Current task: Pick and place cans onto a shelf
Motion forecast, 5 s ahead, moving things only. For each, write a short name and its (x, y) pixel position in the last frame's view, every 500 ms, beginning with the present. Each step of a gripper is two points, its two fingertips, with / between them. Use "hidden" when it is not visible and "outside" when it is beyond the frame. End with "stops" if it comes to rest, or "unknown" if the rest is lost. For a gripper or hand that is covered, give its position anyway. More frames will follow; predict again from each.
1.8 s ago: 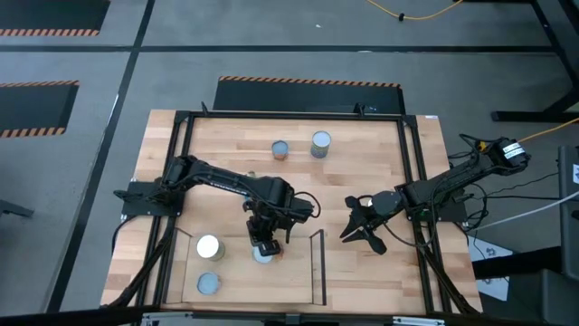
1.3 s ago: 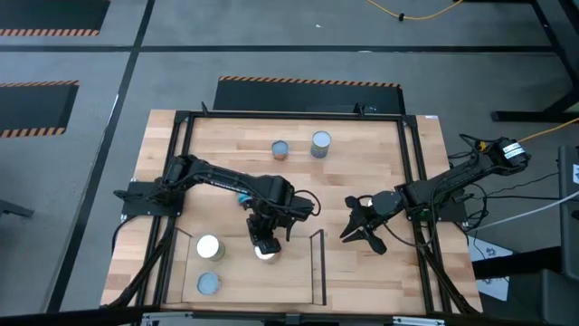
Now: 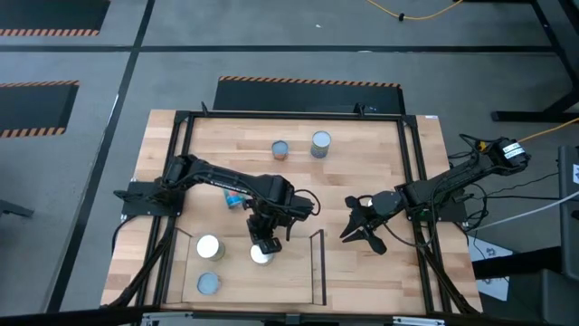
can with blue label: (233, 194) (240, 191) (246, 189) (250, 188) (245, 189) (241, 190) (238, 192) (234, 193) (242, 191) (248, 189) (248, 189)
tall can with green label: hidden (372, 212) (372, 212) (372, 212) (372, 212) (372, 212) (372, 212) (372, 212) (372, 212) (366, 210) (345, 200)
robot's left gripper: (254, 243)/(254, 243) (262, 231)/(262, 232) (263, 184)/(263, 185) (257, 193)/(257, 194) (263, 196)/(263, 197) stops
robot's right gripper: (342, 242)/(340, 238) (344, 244)/(342, 240) (348, 229)/(345, 225) (360, 204)/(360, 199) (373, 198)/(373, 194) (374, 192)/(375, 189) (376, 196)/(376, 193) (376, 196)/(376, 193) (374, 199)/(374, 195) (373, 199)/(373, 198) (350, 191)/(351, 191)

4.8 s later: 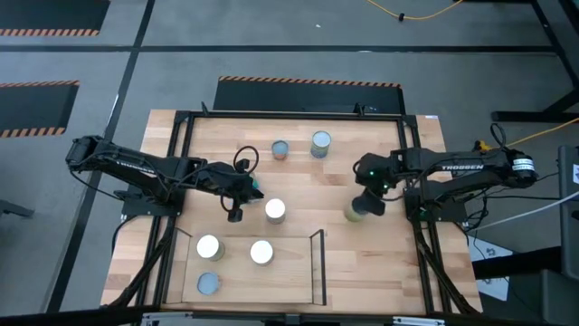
can with blue label: (250, 188) (246, 189) (242, 190) (239, 192) (235, 193) (242, 191) (245, 189) (238, 191) (235, 193) (237, 192) (243, 190)
tall can with green label: (356, 209) (328, 187) (314, 182) (303, 182) (292, 182) stops
robot's left gripper: (264, 196)/(264, 197) (264, 196)/(264, 197) (264, 196)/(264, 197) (264, 196)/(264, 197) (264, 196)/(264, 197) (264, 196)/(264, 197) (268, 186)/(268, 188) (272, 157)/(275, 164) (287, 145)/(291, 151) (284, 160)/(289, 166) (284, 167)/(288, 172)
robot's right gripper: (362, 197)/(362, 197) (339, 177)/(339, 177) (307, 161)/(307, 161) (298, 170)/(298, 170) (297, 171)/(298, 169) (298, 170)/(300, 168) (319, 162)/(320, 159) (336, 167)/(337, 164) (338, 181)/(339, 179) (340, 186)/(340, 183) (339, 186)/(340, 183)

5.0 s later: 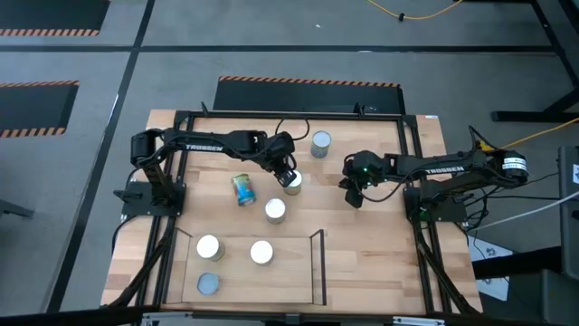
tall can with green label: (292, 182) (292, 182) (292, 182) (287, 184) (275, 186) (253, 216) (238, 232) (237, 243) (239, 250) stops
robot's left gripper: (284, 167)/(288, 172) (283, 169)/(287, 174) (284, 172)/(286, 174) (285, 171)/(285, 172) (274, 169)/(274, 169) (247, 202)/(247, 202) (234, 218)/(234, 218) (233, 229)/(233, 229) (236, 236)/(236, 236) stops

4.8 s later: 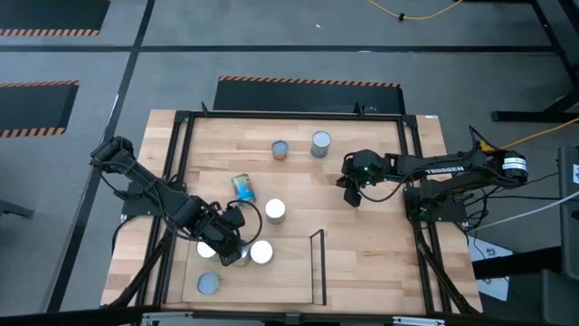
robot's left gripper: (235, 237)/(236, 239) (234, 236)/(237, 241) (234, 235)/(236, 240) (234, 231)/(236, 236) (266, 207)/(267, 211) (279, 147)/(281, 151) (269, 118)/(272, 120) (274, 137)/(277, 138) (273, 144)/(276, 145) stops

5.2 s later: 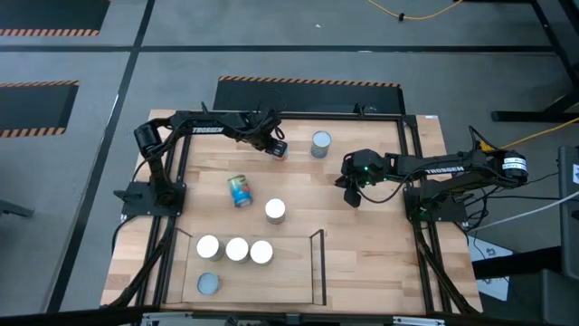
short can with orange label: (280, 150) (279, 151) (277, 156) (277, 156) (277, 157) (265, 217) (244, 275) (238, 292) (237, 289) stops
robot's left gripper: (271, 147)/(275, 149) (271, 149)/(272, 150) (272, 149)/(272, 149) (274, 139)/(274, 140) (270, 146)/(270, 146) (261, 205)/(261, 205) (242, 261)/(242, 261) (238, 279)/(238, 280) stops

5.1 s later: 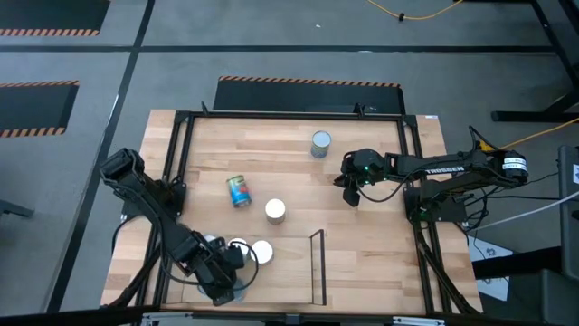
robot's left gripper: (234, 278)/(234, 278) (234, 273)/(234, 274) (234, 273)/(234, 275) (232, 273)/(233, 277) (232, 273)/(233, 277) (232, 278)/(233, 282) (244, 269)/(244, 274) (259, 240)/(259, 245) (244, 195)/(244, 200) (238, 164)/(238, 168) (237, 165)/(238, 167)

